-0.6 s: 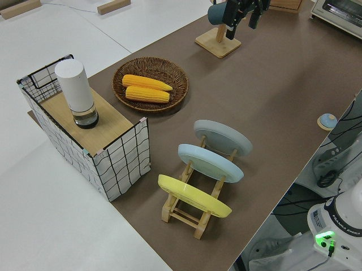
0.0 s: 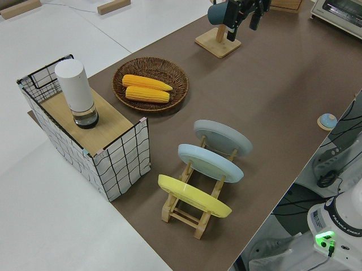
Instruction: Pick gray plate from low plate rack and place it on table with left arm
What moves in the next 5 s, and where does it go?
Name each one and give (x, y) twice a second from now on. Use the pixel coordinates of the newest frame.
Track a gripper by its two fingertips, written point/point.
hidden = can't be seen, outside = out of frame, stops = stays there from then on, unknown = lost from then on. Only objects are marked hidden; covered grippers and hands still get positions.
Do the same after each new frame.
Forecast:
gray plate: (223, 138) (223, 138) (223, 138) (223, 138) (223, 138) (223, 138) (223, 138) (223, 138) (224, 137) (225, 133) (227, 124)
black robot gripper: (231, 40)/(253, 29) (234, 48)/(256, 36) (238, 56)/(258, 43) (233, 72)/(253, 58) (224, 93)/(243, 77) (217, 113)/(235, 96) (216, 127)/(231, 110) (215, 138)/(227, 123) (216, 138)/(223, 129) (218, 134)/(221, 129) (221, 122)/(224, 118)

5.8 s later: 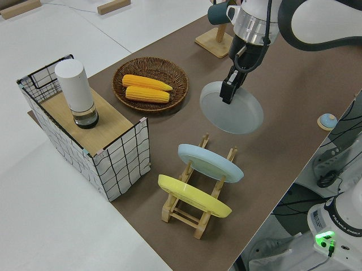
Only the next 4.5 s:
gray plate: (231, 108) (239, 102) (248, 95) (254, 92) (253, 100) (253, 107) (252, 110) stops
black robot gripper: (226, 103)/(229, 99) (230, 98)/(235, 94) (235, 93)/(240, 89) (238, 91)/(244, 87) (236, 100)/(243, 96) (234, 109)/(241, 105) (228, 113)/(236, 109) (223, 105)/(235, 100) (219, 75)/(239, 67) (217, 54)/(242, 44)

